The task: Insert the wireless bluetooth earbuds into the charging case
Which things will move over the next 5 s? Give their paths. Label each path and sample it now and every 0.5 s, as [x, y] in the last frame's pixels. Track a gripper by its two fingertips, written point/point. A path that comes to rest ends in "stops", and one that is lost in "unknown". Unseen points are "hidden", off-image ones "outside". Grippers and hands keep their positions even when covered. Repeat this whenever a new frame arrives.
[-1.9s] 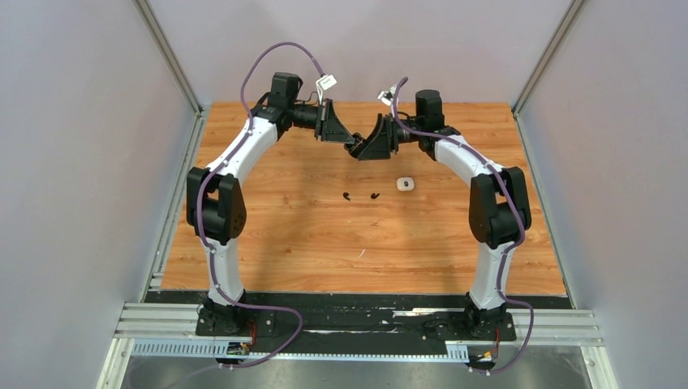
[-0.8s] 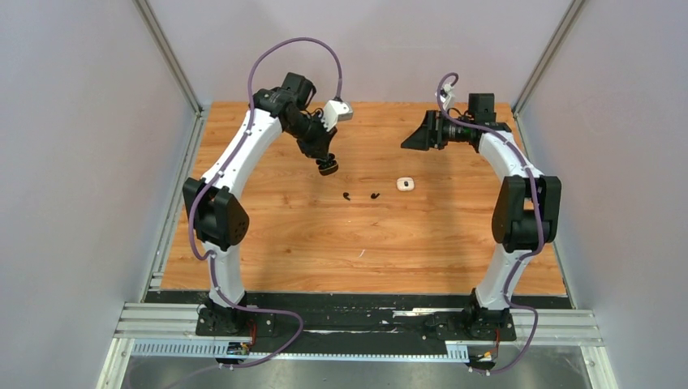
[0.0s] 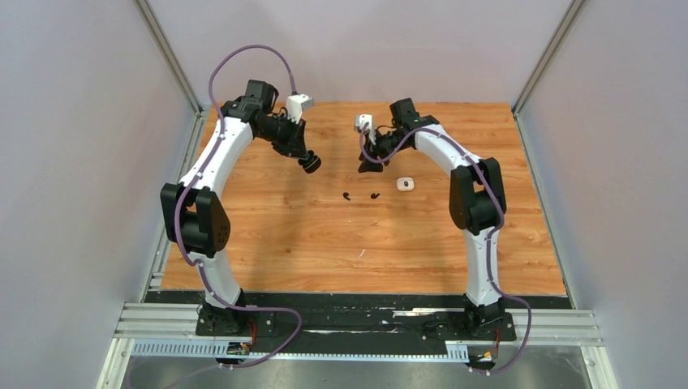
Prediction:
black earbud: [346, 196] [346, 196] [346, 196] [347, 196] hidden hidden hidden hidden [324, 162] hidden hidden
robot's left gripper: [308, 157]/[309, 157] [303, 158]/[303, 158] [300, 157]/[301, 157] [300, 161]/[301, 161] [301, 161]/[302, 162] [301, 161]/[302, 161] [308, 167]/[309, 167] [318, 171]/[319, 171] [313, 158]/[314, 158] stops
robot's right gripper: [359, 171]/[360, 161] [353, 188]/[351, 179] [350, 198]/[346, 189] [348, 199]/[346, 193] [348, 200]/[346, 194] [349, 198]/[348, 196] [345, 152]/[345, 148] [328, 151]/[328, 147] [324, 163]/[324, 159] [319, 165]/[319, 162] [318, 166]/[318, 162]

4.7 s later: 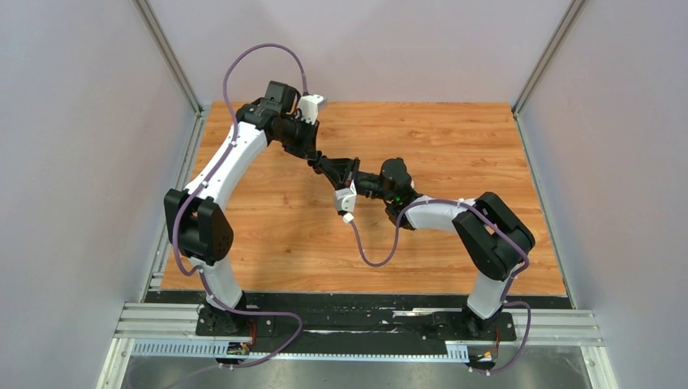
robot's right gripper: [319, 165]/[319, 162] [317, 164]/[317, 161] [319, 160]/[319, 157] [319, 161]/[319, 158] [319, 162]/[319, 159] [320, 164]/[320, 161] [322, 166]/[321, 163] [322, 167]/[321, 161] [322, 167]/[319, 156] [330, 177]/[326, 163] [338, 161]/[339, 149]

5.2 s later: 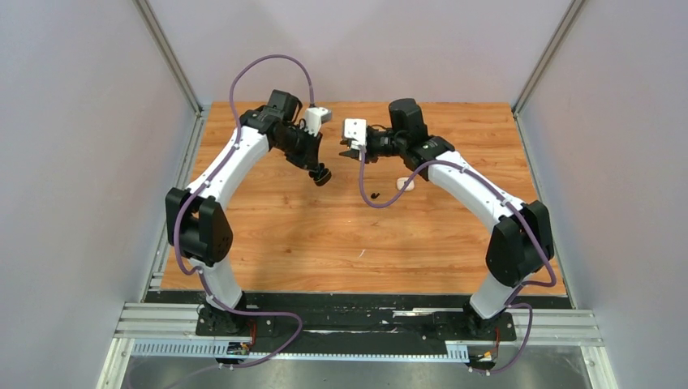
robot's right gripper: [339, 155]/[339, 145] [334, 181]/[333, 171] [330, 180]/[329, 169] [329, 181]/[328, 174] [328, 181]/[327, 177] [325, 179]/[325, 175] [324, 172]/[323, 168] stops

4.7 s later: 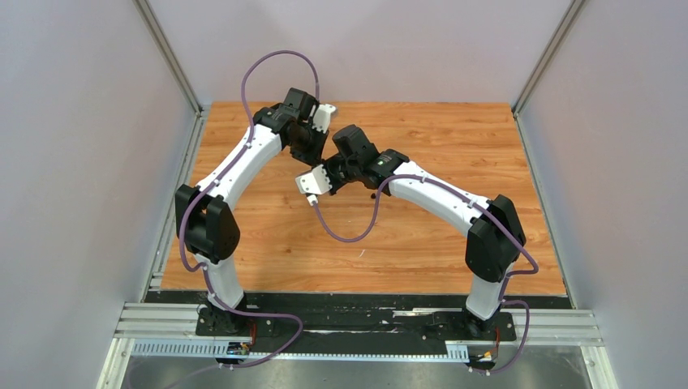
robot's right gripper: [324, 170]/[323, 167] [326, 171]/[324, 168] [325, 174]/[324, 170] [323, 177]/[320, 168] [324, 180]/[321, 167] [366, 172]/[366, 160] [375, 189]/[375, 180] [380, 194]/[379, 185] [374, 205]/[373, 196] [377, 191]/[377, 182] [380, 198]/[380, 189]

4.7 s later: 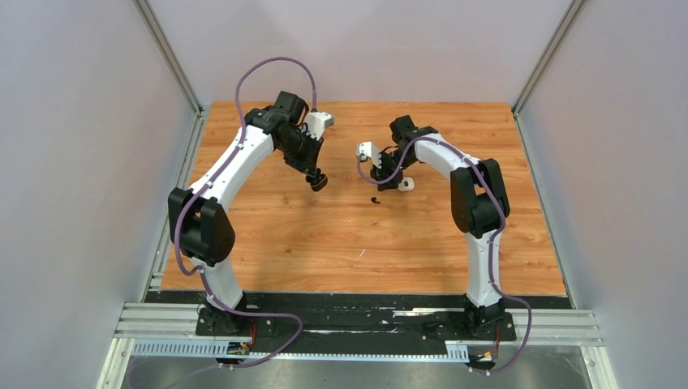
robot's right gripper: [379, 190]/[379, 181] [378, 199]/[378, 191] [371, 204]/[370, 195] [367, 207]/[366, 200] [368, 206]/[367, 198] [368, 205]/[368, 197] [368, 202]/[368, 199] [360, 167]/[361, 163] [340, 164]/[340, 159] [333, 166]/[333, 162] [332, 169]/[332, 165]

